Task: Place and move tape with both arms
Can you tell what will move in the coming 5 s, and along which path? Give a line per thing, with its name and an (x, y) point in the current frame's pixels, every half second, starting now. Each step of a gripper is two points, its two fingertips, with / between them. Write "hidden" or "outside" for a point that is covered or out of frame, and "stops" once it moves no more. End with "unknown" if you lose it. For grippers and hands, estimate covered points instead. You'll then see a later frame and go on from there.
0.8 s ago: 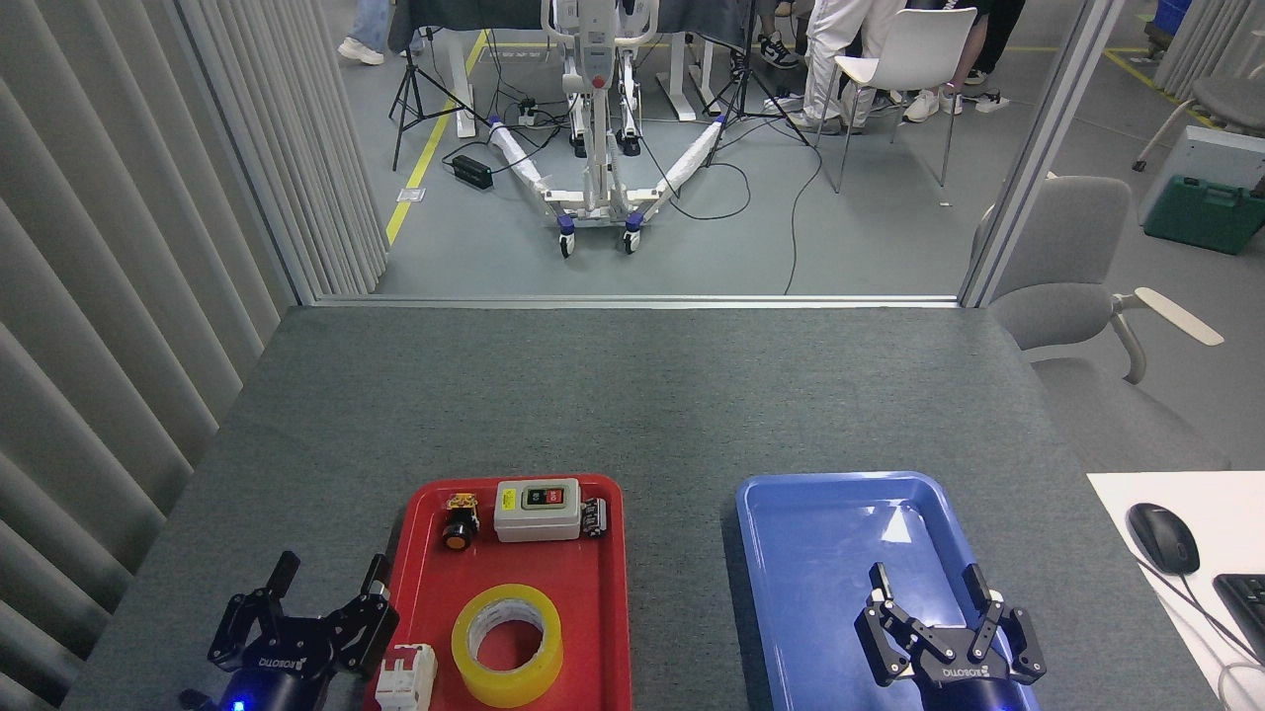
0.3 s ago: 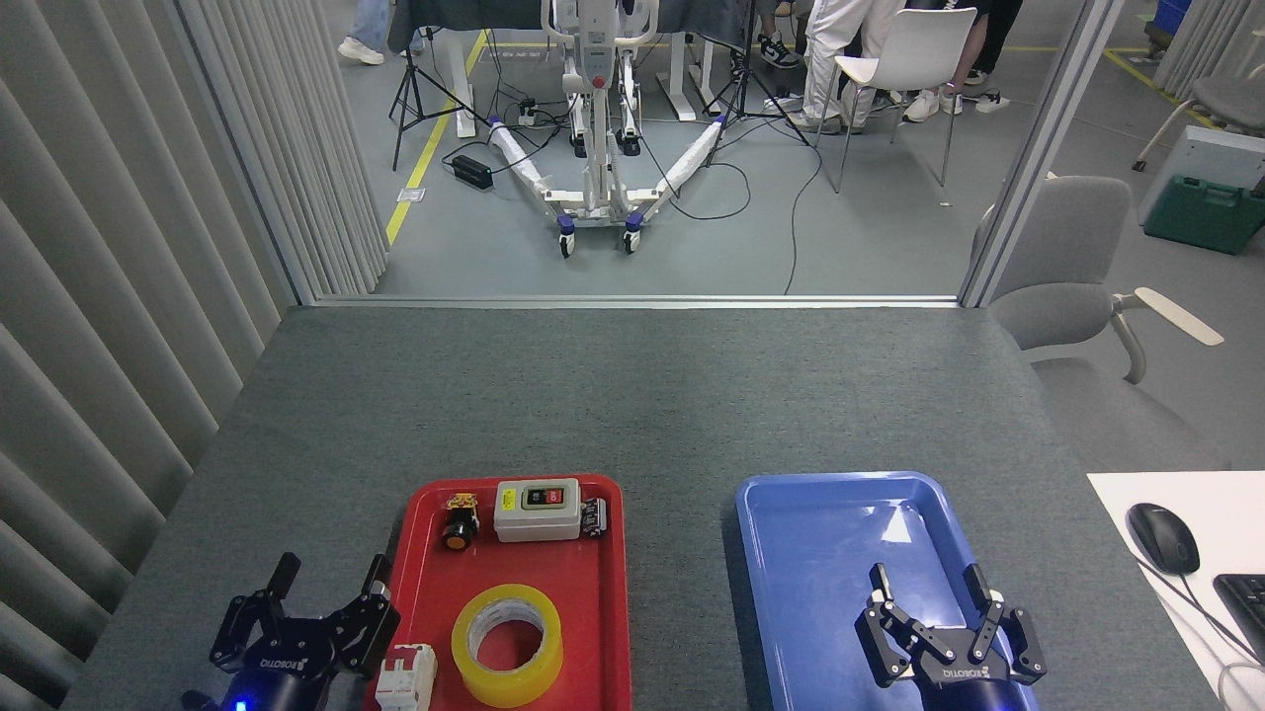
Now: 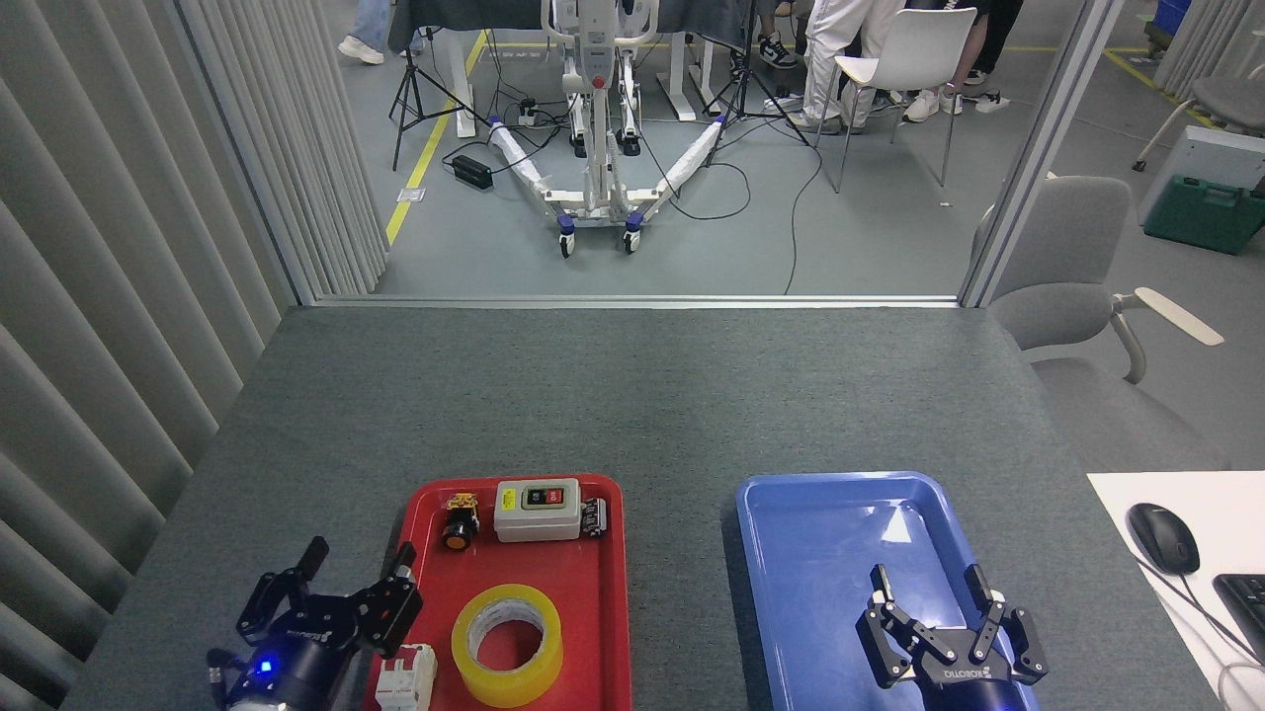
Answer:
yellow tape roll: (506, 644) (506, 644) (506, 644) (499, 637) (498, 636) (535, 599) (607, 492) (732, 569) (762, 596) (763, 595) (774, 624)
robot's left gripper: (331, 539)/(411, 544) (410, 549)/(475, 590) (430, 554)/(481, 605) (434, 563)/(476, 620) (456, 574)/(488, 619) (496, 580)/(496, 580) (571, 429)/(571, 429) (698, 552)/(698, 552) (731, 578)/(731, 578) (732, 576)/(732, 576) (737, 591)/(737, 591)
robot's right gripper: (966, 565)/(879, 567) (967, 567)/(880, 569) (966, 567)/(879, 570) (965, 567)/(878, 570) (964, 567)/(877, 571) (966, 568)/(878, 572) (966, 568)/(879, 573) (941, 555)/(873, 607) (950, 566)/(887, 631) (901, 612)/(842, 688) (814, 620)/(764, 703)

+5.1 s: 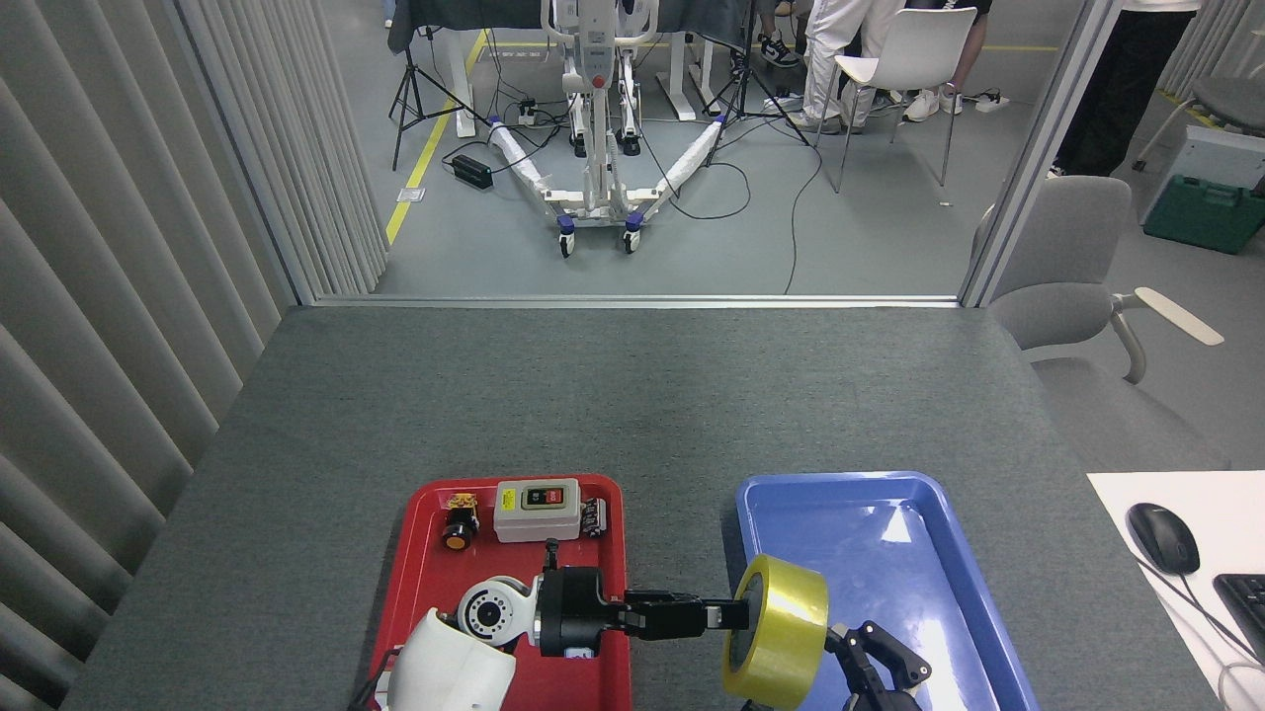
yellow tape roll: (777, 632) (787, 638) (849, 575) (909, 542) (936, 625) (932, 635) (913, 654) stops
robot's left gripper: (743, 605)/(743, 605) (719, 602)/(735, 611) (655, 521)/(668, 529) (382, 523)/(453, 536) (373, 546)/(456, 556) (380, 539)/(463, 550) (378, 543)/(460, 553) (375, 540)/(456, 550) (347, 542)/(429, 549) stops
robot's right gripper: (786, 621)/(748, 684) (751, 681)/(751, 681) (808, 614)/(805, 617) (872, 567)/(872, 567) (904, 648)/(904, 648) (919, 650)/(893, 668) (932, 625)/(881, 654) (979, 510)/(915, 527) (1006, 535)/(922, 546) (1006, 530)/(921, 537) (996, 546)/(912, 551)

